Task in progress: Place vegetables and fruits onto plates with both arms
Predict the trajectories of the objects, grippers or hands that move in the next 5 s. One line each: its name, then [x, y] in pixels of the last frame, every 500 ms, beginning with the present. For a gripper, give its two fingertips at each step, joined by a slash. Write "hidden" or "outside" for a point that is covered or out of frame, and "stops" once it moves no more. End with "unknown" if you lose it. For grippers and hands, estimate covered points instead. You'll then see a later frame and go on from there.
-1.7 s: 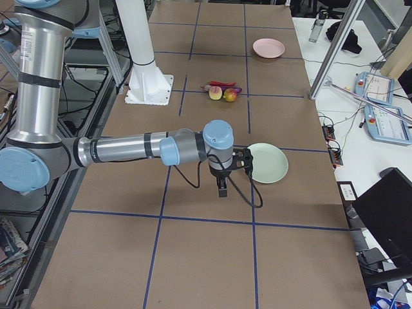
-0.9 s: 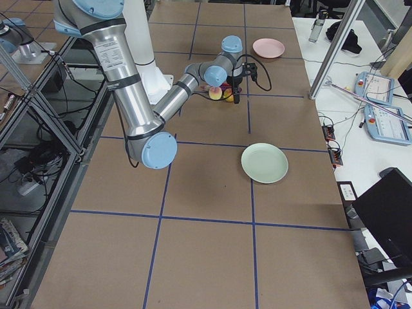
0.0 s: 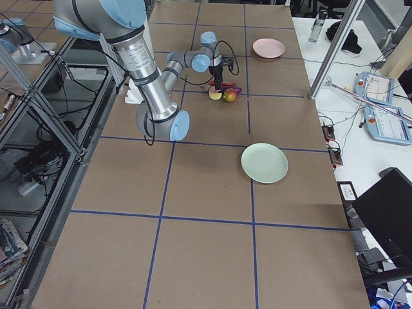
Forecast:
yellow-pink peach: [215, 93] [217, 92] [218, 90] [222, 90] [241, 94] [251, 126] [254, 150] [253, 161] stops
robot's right gripper: [221, 82]/[220, 92] [218, 85]/[217, 95] [215, 88]/[214, 97] [221, 84]/[220, 91] [240, 89]/[241, 98] [253, 123]/[257, 132] [252, 148]/[257, 158] [250, 155]/[255, 165] [251, 137]/[259, 151] [250, 99]/[254, 112] [242, 79]/[243, 90]

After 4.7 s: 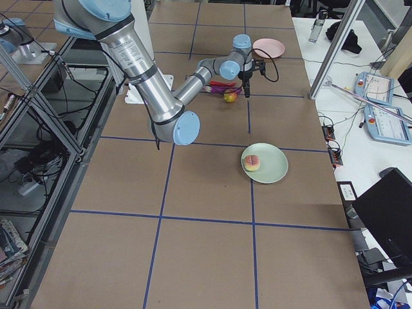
red-yellow pomegranate: [230, 95] [230, 95] [230, 95] [230, 95] [230, 95] [230, 95] [233, 99] [245, 115] [257, 132] [262, 143] [259, 148]
robot's right gripper: [246, 87]/[248, 99] [239, 80]/[241, 90] [233, 85]/[239, 93] [229, 88]/[236, 96] [226, 89]/[233, 97] [226, 91]/[232, 99] [229, 89]/[234, 96] [253, 92]/[258, 101] [265, 125]/[272, 134] [257, 140]/[264, 149] [257, 137]/[265, 149]

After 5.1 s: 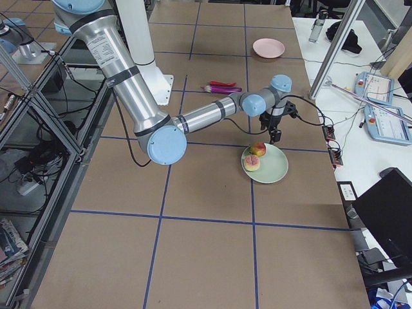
purple eggplant: [223, 89] [223, 89] [223, 89] [223, 89] [223, 89] [223, 89] [223, 89] [223, 89] [229, 85] [249, 69] [263, 55]
robot's left gripper: outside outside outside [239, 11]/[235, 15] [227, 47]/[224, 53] [221, 78]/[221, 87] [221, 84]/[221, 93] [220, 86]/[220, 95] [224, 88]/[225, 92] [244, 73]/[245, 76] [269, 49]/[269, 52]
robot's right gripper: [261, 132]/[270, 145] [267, 140]/[275, 156] [242, 183]/[248, 204] [229, 187]/[230, 210] stops

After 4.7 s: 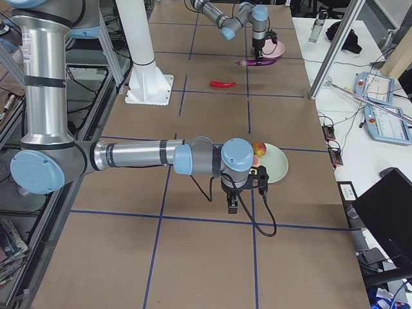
purple eggplant: [257, 62] [268, 49] [272, 45] [272, 47] stops
red chili pepper: [222, 84] [222, 84] [222, 84] [222, 84] [222, 84] [222, 84] [222, 84] [229, 80] [238, 73] [250, 64] [263, 54]
robot's left gripper: [257, 62]/[258, 65] [272, 45]/[272, 48] [273, 42]/[273, 48] [263, 41]/[264, 49] [237, 61]/[238, 69] [221, 74]/[221, 83] [216, 79]/[215, 86] [214, 81]/[212, 87] [224, 76]/[224, 78] [252, 51]/[253, 53] [267, 33]/[267, 36]

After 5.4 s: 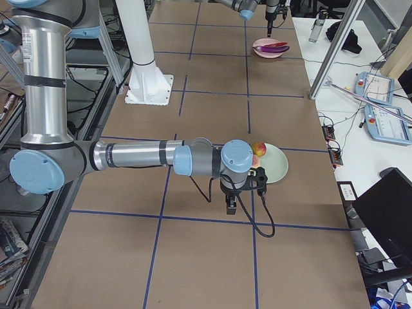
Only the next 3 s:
robot's left gripper: [269, 31]/[268, 36] [266, 16]/[264, 22] outside outside outside outside outside

